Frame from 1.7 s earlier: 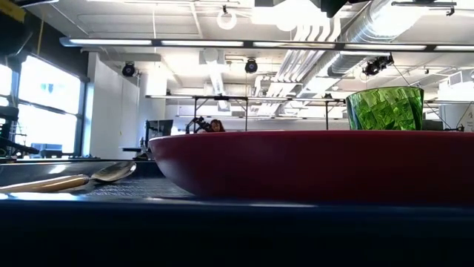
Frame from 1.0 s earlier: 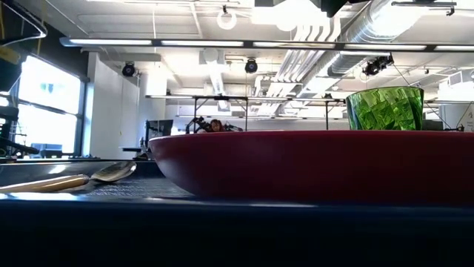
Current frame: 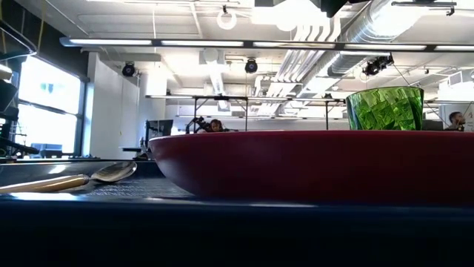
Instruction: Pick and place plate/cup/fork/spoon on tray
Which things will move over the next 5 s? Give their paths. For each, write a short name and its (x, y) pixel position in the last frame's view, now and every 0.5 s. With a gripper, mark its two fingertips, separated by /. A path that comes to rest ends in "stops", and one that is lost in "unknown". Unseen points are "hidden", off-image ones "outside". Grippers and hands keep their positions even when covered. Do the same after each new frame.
fork with peach handle: hidden hidden (43, 98) (64, 91) (71, 126) (79, 160) (83, 182) stops
robot's left gripper: outside outside (42, 106)/(49, 103) (119, 94)/(124, 90) (125, 139)/(131, 135) (137, 159)/(144, 155) (126, 177)/(133, 174) (123, 181)/(133, 177) (121, 182)/(135, 177) (120, 183)/(135, 178) (121, 177)/(136, 172)

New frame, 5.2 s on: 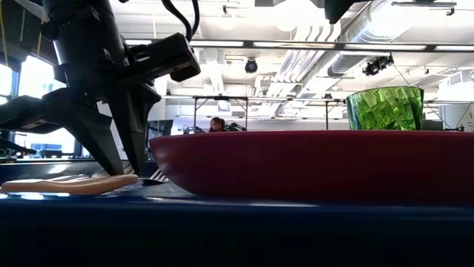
robot's left gripper: (120, 177)/(135, 172) (137, 121)/(150, 113) outside outside (113, 11)/(107, 3) (105, 51)/(99, 44) (104, 61)/(98, 54) stops
robot's right gripper: (328, 21)/(332, 24) (330, 19)/(333, 23) (316, 8)/(319, 13) outside outside outside outside outside outside outside/(370, 5) (367, 43)/(364, 49)

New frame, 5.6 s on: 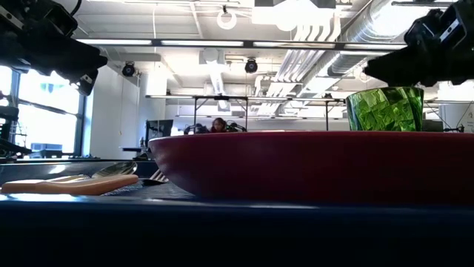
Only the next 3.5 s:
robot's right gripper: (368, 65)/(365, 70) (371, 56)/(369, 61) (371, 61)/(368, 66) stops

